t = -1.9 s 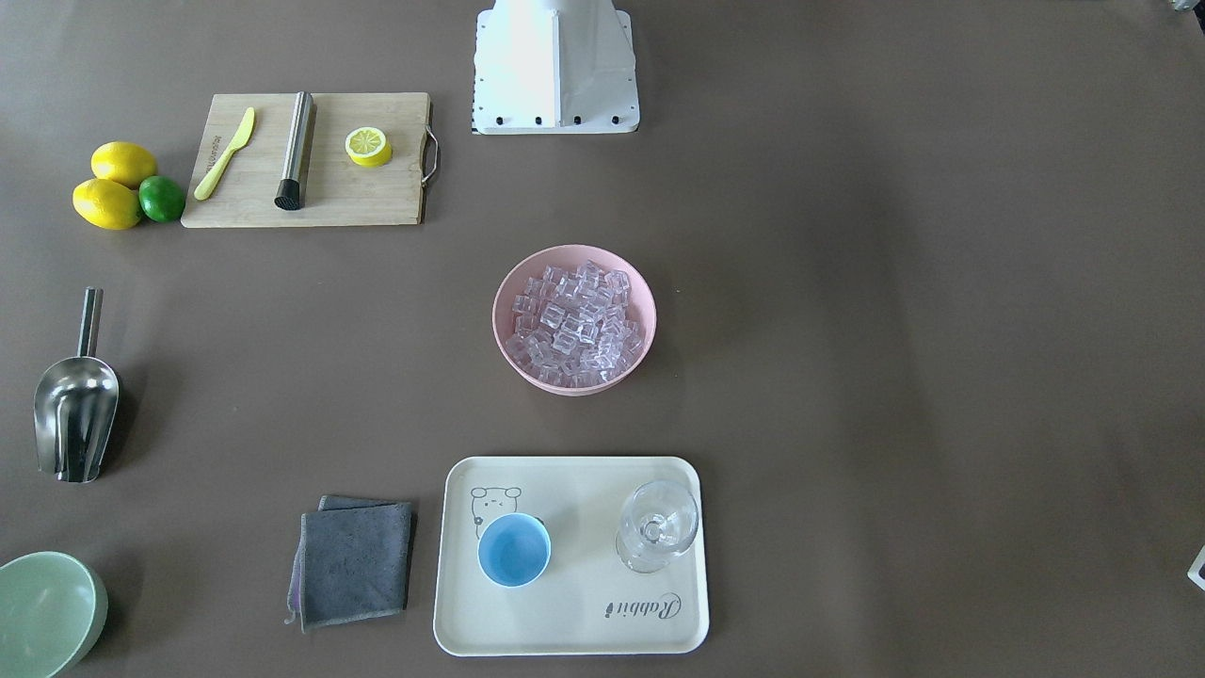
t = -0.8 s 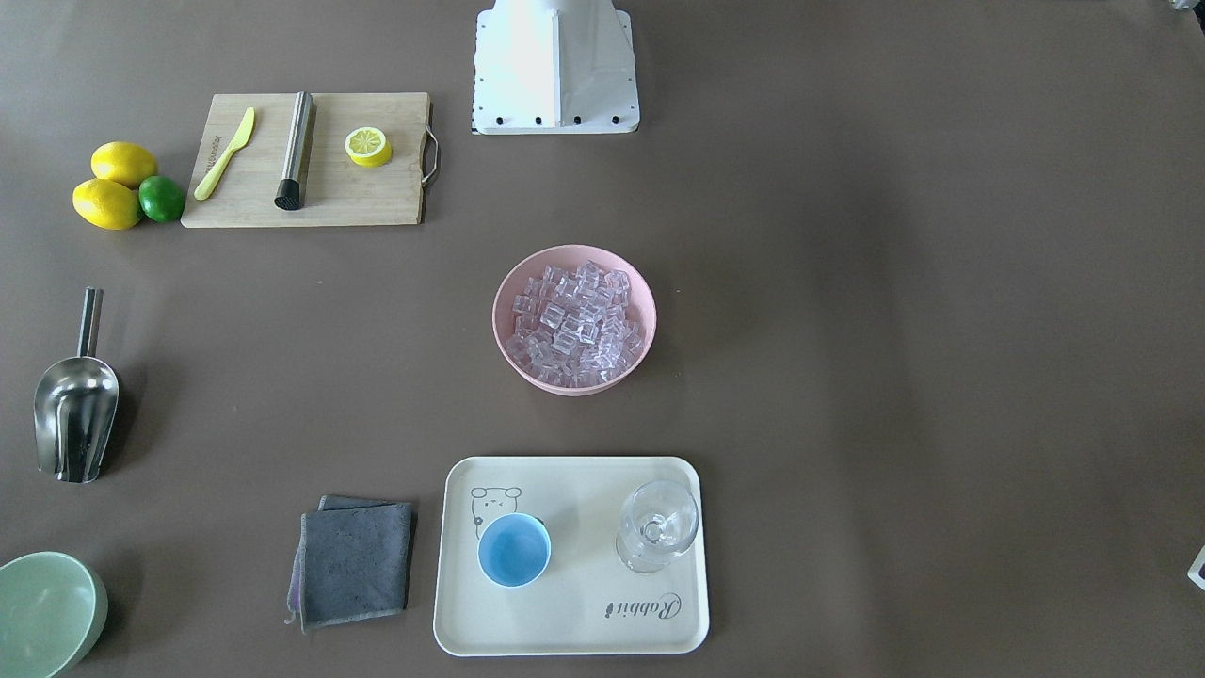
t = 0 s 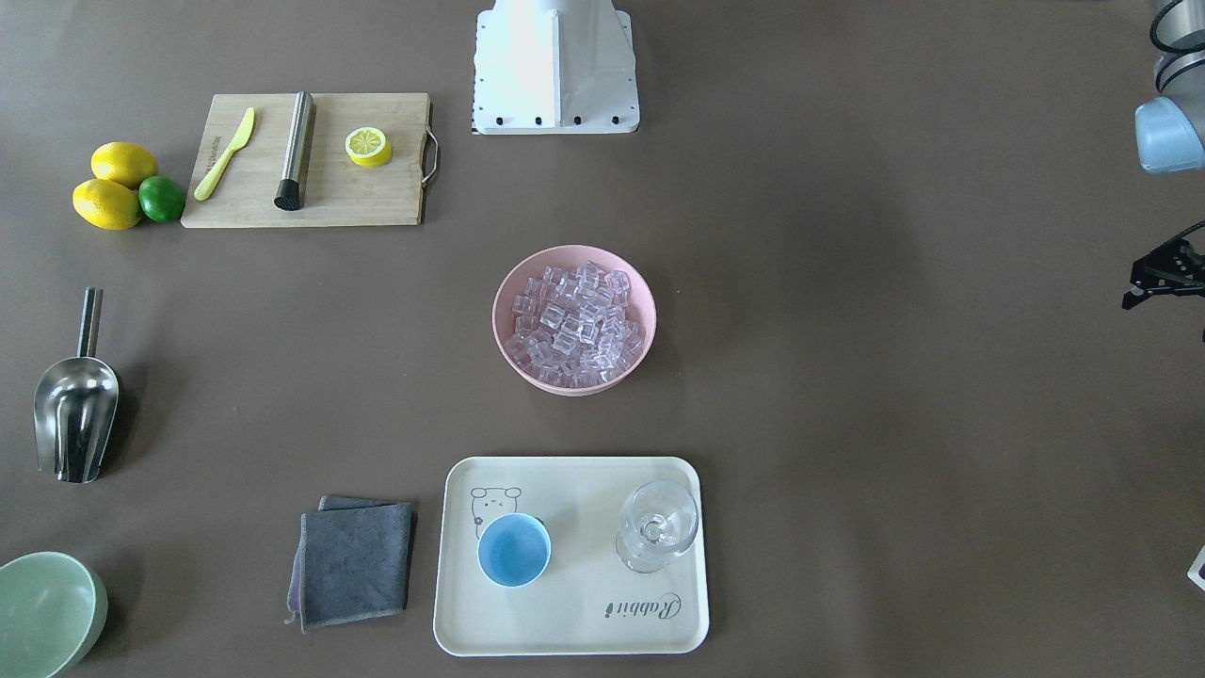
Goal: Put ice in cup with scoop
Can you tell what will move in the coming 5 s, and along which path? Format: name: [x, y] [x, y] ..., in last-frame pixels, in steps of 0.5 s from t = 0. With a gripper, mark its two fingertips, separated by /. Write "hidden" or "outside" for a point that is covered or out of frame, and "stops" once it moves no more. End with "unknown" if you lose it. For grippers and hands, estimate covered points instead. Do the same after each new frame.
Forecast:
metal scoop: [77, 399] [77, 399] [77, 399] [76, 399] [72, 398] [84, 389] [101, 378] [118, 367] [203, 321] [301, 269] [367, 264]
left gripper: outside outside [62, 320]/[134, 320] [64, 318]/[123, 319] [76, 314]/[107, 317] [68, 303]/[92, 303] [54, 290]/[76, 286] [40, 277]/[61, 268] [103, 251]/[119, 239] [180, 222]/[191, 208] [255, 226]/[265, 211]
right gripper: [1201, 337]/[1203, 335] [1038, 336]/[1057, 339] [874, 335]/[908, 342] [773, 358]/[804, 366] [718, 391]/[743, 399] [692, 395]/[715, 402] [676, 389]/[698, 397] [660, 383]/[680, 391] stops

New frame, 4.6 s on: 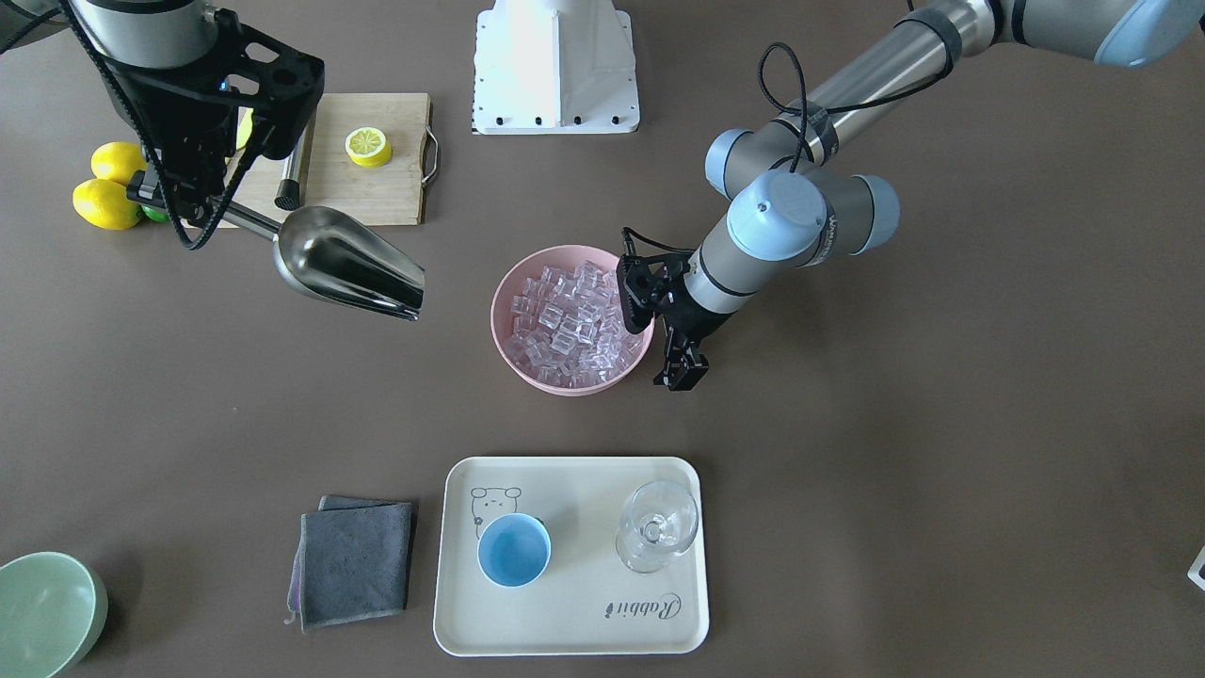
metal scoop: [328, 254] [382, 267] [436, 280] [487, 293] [502, 305] [517, 318] [523, 324] [528, 331] [535, 330] [541, 328] [547, 326]
pink bowl of ice: [572, 320] [573, 320] [574, 320] [574, 320] [575, 320] [576, 320] [574, 323] [573, 325] [572, 332] [572, 339] [572, 346]
left gripper: [201, 215]/[211, 200] [274, 231]/[285, 216] [348, 247]/[359, 232] [415, 263]/[428, 248] [428, 282]/[440, 266] [440, 301]/[451, 284] [441, 309]/[449, 290] [441, 317]/[447, 297] [444, 316]/[451, 296] [449, 312]/[456, 294] [454, 309]/[461, 292]
right gripper: [657, 382]/[678, 390] [656, 375]/[677, 382] [655, 367]/[676, 374] [653, 360]/[676, 367] stops

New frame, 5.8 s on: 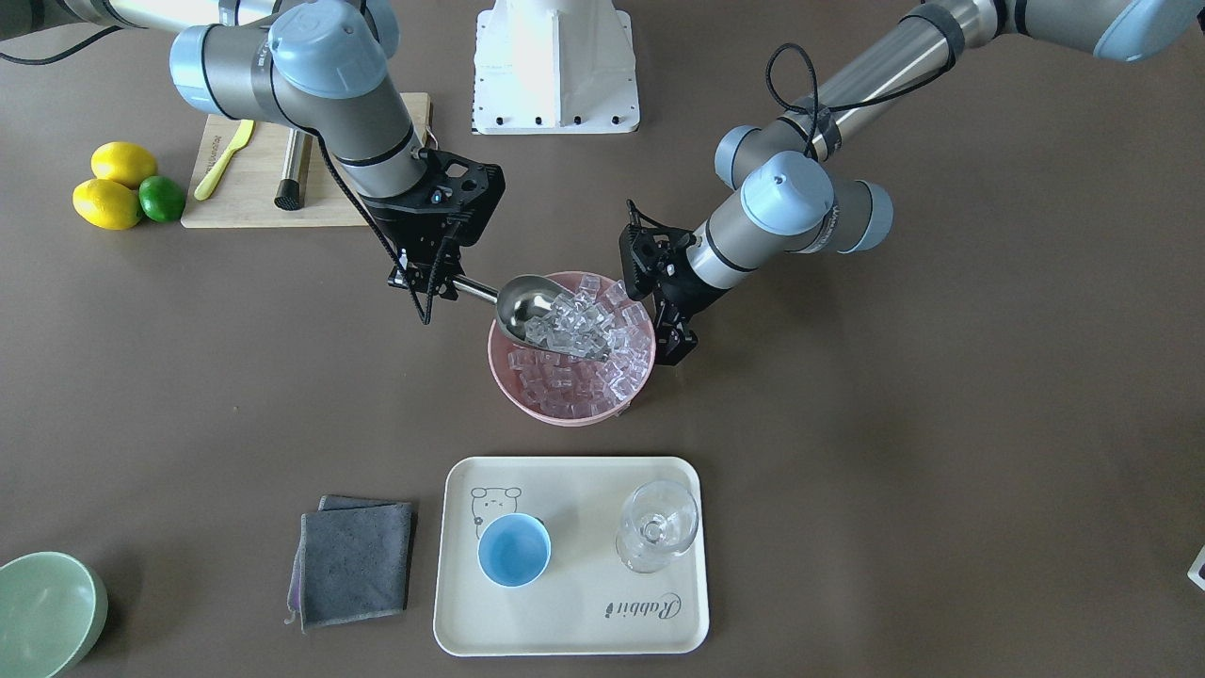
metal scoop: [537, 311] [520, 328] [490, 361] [455, 421] [452, 477] [443, 496] [424, 479] [382, 474] [340, 469] [251, 462] hidden
portion of clear ice cubes: [570, 326] [551, 344] [518, 381] [480, 446] [478, 502] [475, 528] [475, 525] [492, 536] [508, 546] [520, 554] [520, 554]
left gripper: [437, 290]/[444, 273] [418, 294]/[427, 277] [389, 313]/[402, 297] [364, 354]/[379, 339] [374, 413]/[389, 399] [371, 438]/[387, 424] [353, 428]/[370, 415] [312, 423]/[330, 409] [271, 417]/[290, 404] [185, 390]/[205, 378] outside
right gripper: [648, 356]/[670, 363] [648, 356]/[670, 363] [652, 353]/[673, 361] [660, 348]/[682, 357] [677, 341]/[703, 348] [740, 338]/[770, 341] [830, 339]/[864, 339] outside outside outside outside

